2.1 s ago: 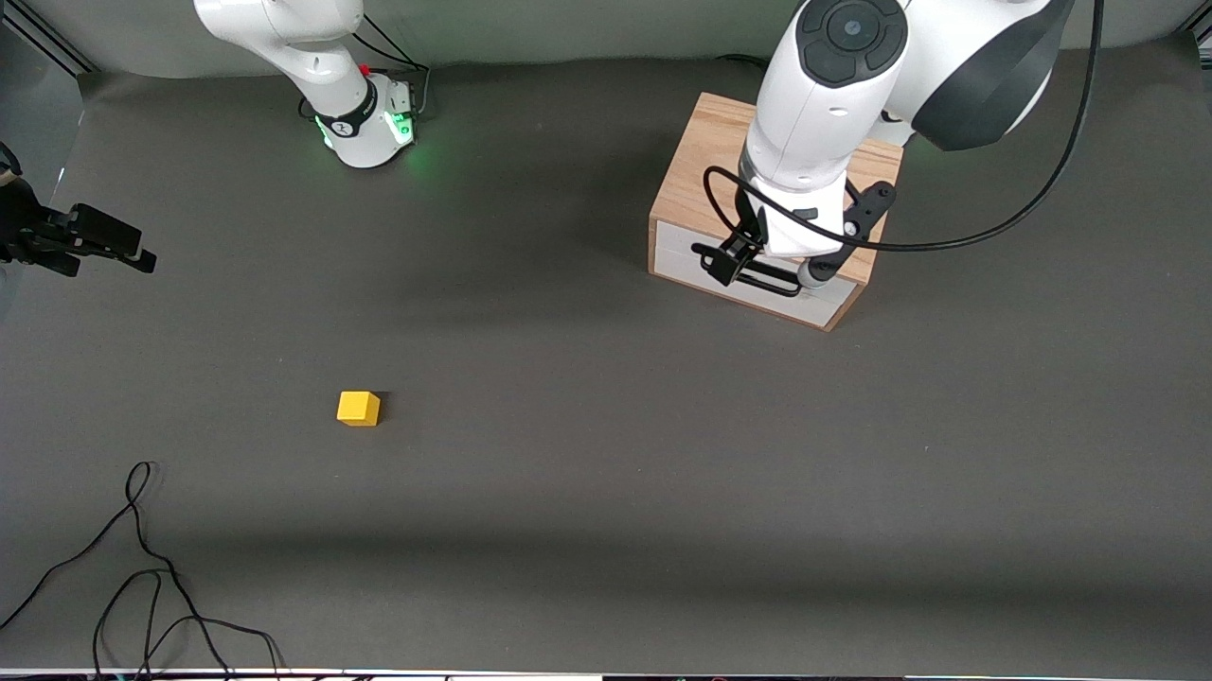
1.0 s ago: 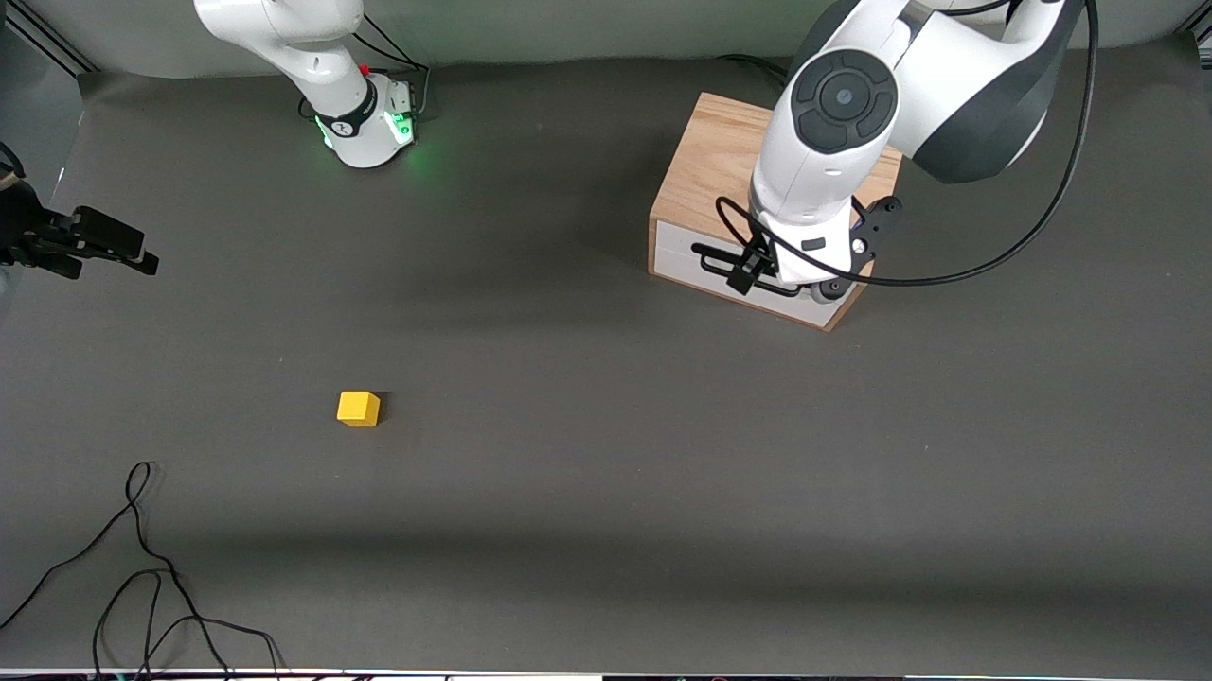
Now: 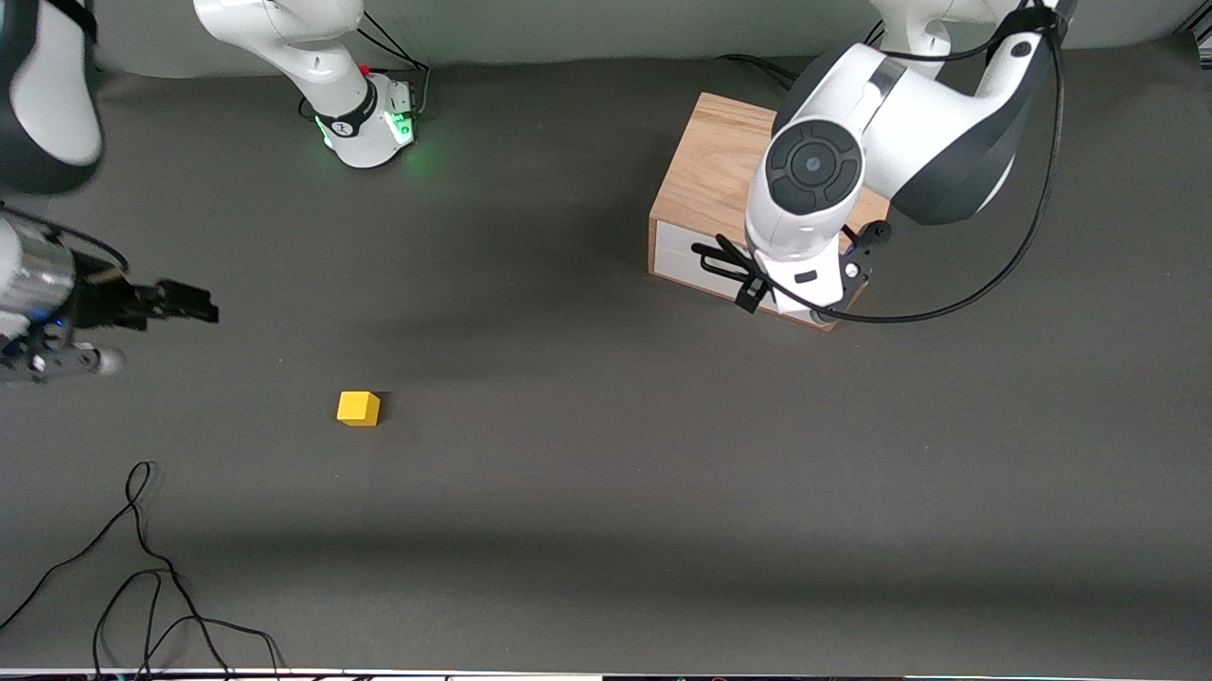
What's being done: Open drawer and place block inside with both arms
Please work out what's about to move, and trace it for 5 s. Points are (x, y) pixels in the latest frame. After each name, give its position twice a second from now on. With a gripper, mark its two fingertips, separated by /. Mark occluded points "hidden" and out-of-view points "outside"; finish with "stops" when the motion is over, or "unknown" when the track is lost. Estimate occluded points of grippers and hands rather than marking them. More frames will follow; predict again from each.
yellow block: (358, 407) (358, 407) (358, 407) (359, 406) (362, 405) (361, 405) (360, 405) (360, 405) (352, 402) (297, 372) (252, 326)
white-fronted wooden drawer: (765, 238) (765, 238) (765, 238) (765, 238) (765, 238) (764, 241) (759, 251) (752, 271) (744, 288) (735, 308) (735, 310)
robot's left gripper: (756, 293)/(790, 237) (759, 322)/(790, 269) (747, 338)/(773, 286) (733, 325)/(757, 276) (728, 326)/(752, 279) (728, 329)/(752, 281) (722, 344)/(746, 297) (713, 372)/(737, 324) (700, 397)/(723, 349) (693, 419)/(716, 370) (712, 434)/(736, 380)
robot's right gripper: (146, 320)/(212, 313) (222, 391)/(279, 386) (271, 414)/(321, 412) (323, 422)/(369, 421) (340, 425)/(386, 424) (331, 420)/(377, 421) (320, 410)/(365, 417) (332, 407)/(370, 413) (337, 410)/(364, 414) (281, 381)/(313, 382) (219, 335)/(255, 335)

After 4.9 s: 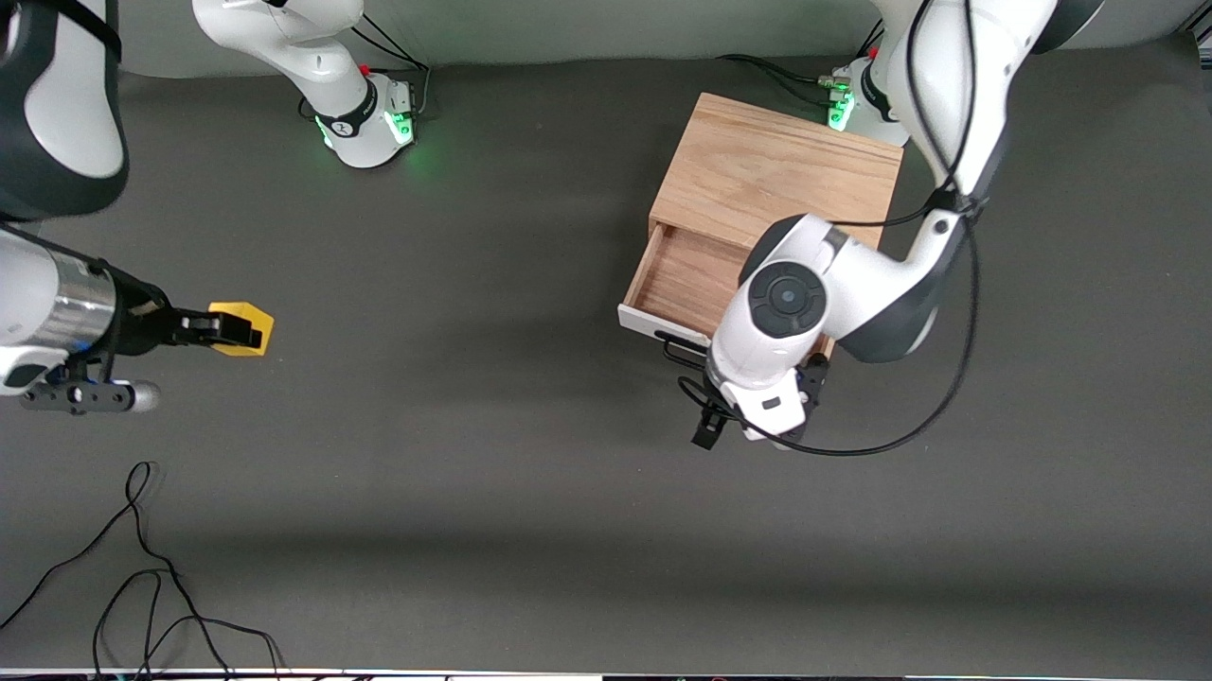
yellow block: (240, 329) (319, 306) (460, 307) (591, 296) (656, 287) (673, 290) (689, 293) stops
robot's left gripper: (704, 433)/(727, 380) (809, 399)/(850, 344) (957, 317)/(1028, 287) (1014, 262)/(1095, 256) (1024, 262)/(1107, 259) (1032, 269)/(1115, 267) stops
robot's right gripper: (222, 341)/(257, 341) (297, 318)/(336, 316) (440, 314)/(479, 317) (581, 297)/(616, 302) (658, 278)/(692, 284) (676, 286)/(707, 293) (658, 295)/(711, 306) (579, 270)/(643, 288) (340, 262)/(414, 275) (133, 301)/(210, 294) (78, 316)/(154, 306)

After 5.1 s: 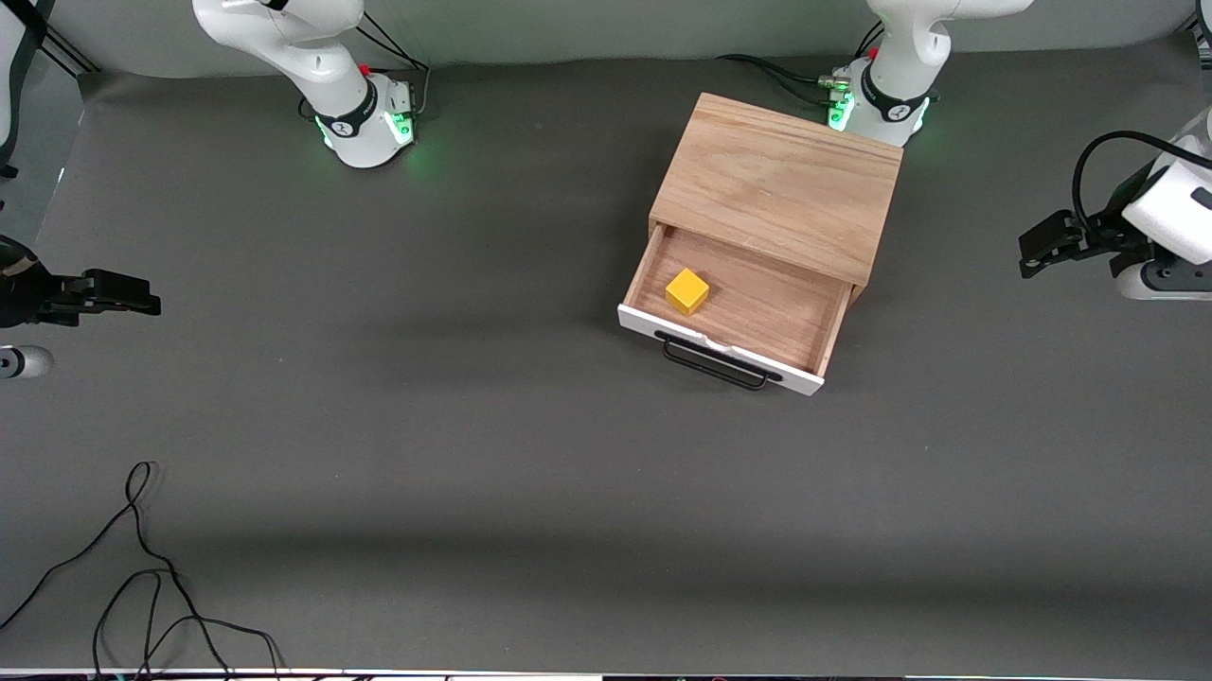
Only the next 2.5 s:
robot's right gripper: (80, 316)/(155, 307) (81, 317)/(156, 307) (82, 317)/(157, 307) (83, 316)/(158, 306) (88, 301)/(160, 290) (72, 289)/(147, 277)

